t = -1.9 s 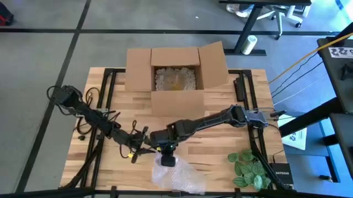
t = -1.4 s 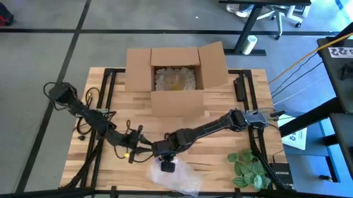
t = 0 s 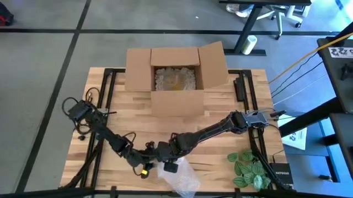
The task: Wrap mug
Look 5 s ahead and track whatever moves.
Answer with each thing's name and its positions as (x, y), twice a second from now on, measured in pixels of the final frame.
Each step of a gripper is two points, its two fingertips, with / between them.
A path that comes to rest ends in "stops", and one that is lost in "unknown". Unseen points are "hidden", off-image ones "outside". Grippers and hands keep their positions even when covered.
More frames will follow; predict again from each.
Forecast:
bubble wrap sheet: (178, 174) (174, 173) (170, 171) (167, 170) stops
left gripper: (162, 158)/(158, 164) (155, 157)/(153, 163) (148, 157)/(147, 163) (145, 160)/(145, 166) (147, 162)/(149, 169) (150, 158)/(150, 167) (149, 158)/(148, 166) (152, 159)/(150, 165) (153, 160)/(152, 164) (149, 161)/(148, 166) (151, 159)/(150, 166)

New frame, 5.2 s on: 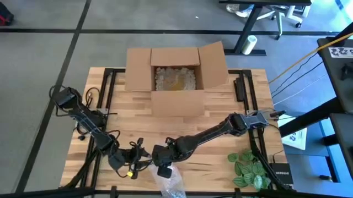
bubble wrap sheet: (167, 171) (168, 170) (169, 169) (169, 169) (167, 167) (161, 160) (158, 159) (156, 159) (157, 157) (158, 156) (160, 155)
left gripper: (154, 157)/(152, 163) (157, 155)/(154, 162) (158, 154)/(156, 161) (157, 156)/(156, 163) (146, 158)/(146, 164) (144, 158)/(144, 163) (145, 160)/(144, 165) (146, 159)/(145, 166) (150, 154)/(148, 163) (152, 150)/(150, 160) (154, 148)/(152, 157)
right gripper: (162, 160)/(165, 161) (165, 157)/(168, 158) (165, 158)/(167, 159) (164, 157)/(167, 158) (162, 153)/(165, 154) (159, 148)/(162, 149) (158, 147)/(161, 148) (158, 147)/(161, 148) (158, 147)/(161, 148) (159, 147)/(163, 149) (160, 148)/(165, 151)

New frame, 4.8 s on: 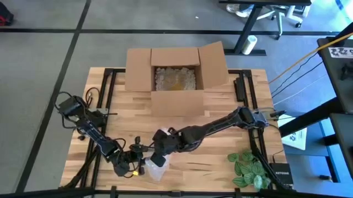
bubble wrap sheet: (159, 155) (162, 154) (165, 152) (165, 150) (167, 144) (166, 143) (165, 143) (165, 142) (164, 141) stops
left gripper: (154, 148)/(151, 158) (155, 148)/(153, 156) (155, 148)/(155, 154) (156, 148)/(155, 154) (155, 150)/(154, 156) (150, 153)/(150, 159) (149, 155)/(151, 161) (153, 154)/(154, 160) (155, 150)/(156, 158) (156, 149)/(155, 157) (149, 154)/(149, 160)
right gripper: (160, 146)/(165, 150) (161, 150)/(166, 153) (162, 155)/(168, 158) (164, 158)/(170, 160) (166, 146)/(170, 148) (166, 142)/(170, 144) (164, 143)/(167, 145) (162, 145)/(165, 146) (161, 146)/(164, 147) (159, 145)/(163, 146) (160, 139)/(163, 140)

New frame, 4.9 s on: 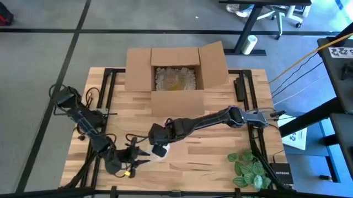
left gripper: (151, 155)/(151, 161) (142, 154)/(142, 160) (143, 148)/(144, 153) (146, 142)/(146, 148) (149, 140)/(149, 146) (147, 143)/(147, 149) (147, 144)/(147, 150) (150, 143)/(150, 149) stops
right gripper: (159, 139)/(163, 140) (160, 139)/(163, 140) (158, 139)/(162, 141) (157, 139)/(160, 141) (158, 139)/(161, 141) (157, 139)/(160, 141) (156, 139)/(159, 141) (157, 138)/(162, 139) (163, 145)/(170, 147) (171, 159)/(179, 161) (174, 150)/(181, 153)

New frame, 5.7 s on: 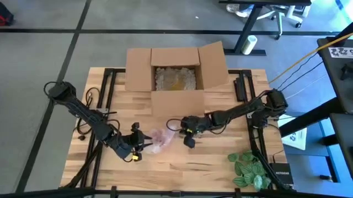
bubble wrap sheet: (160, 140) (160, 139) (160, 139) (158, 141) (156, 144) (146, 141) (140, 113) (157, 87) (174, 79) (175, 81) (176, 82)
pink mug: (159, 139) (160, 139) (160, 138) (158, 141) (157, 143) (147, 141) (142, 113) (159, 87) (176, 79) (176, 82) (177, 83)
left gripper: (153, 138)/(153, 144) (154, 132)/(154, 138) (156, 127)/(156, 131) (155, 131)/(154, 136) (154, 136)/(152, 140) (145, 133)/(143, 137) (137, 106)/(134, 110) (154, 79)/(151, 84) (175, 71)/(171, 75) (184, 76)/(179, 79) (188, 77)/(183, 81)
right gripper: (179, 129)/(181, 135) (179, 131)/(181, 136) (180, 132)/(181, 137) (184, 134)/(186, 139) (189, 136)/(191, 141) (190, 137)/(192, 142) (188, 136)/(191, 141) (186, 138)/(188, 143) (184, 142)/(187, 146) stops

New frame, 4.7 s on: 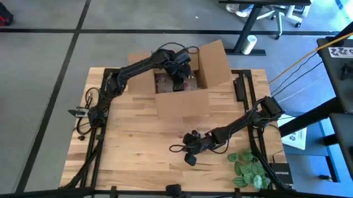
left gripper: (187, 78)/(182, 80) (189, 76)/(184, 82) (192, 75)/(185, 83) (192, 75)/(185, 84) (181, 76)/(180, 84) (161, 90)/(160, 94) (146, 103)/(145, 104) (141, 111)/(140, 112) (138, 110)/(137, 111) (137, 107)/(136, 108) (137, 106)/(136, 107)

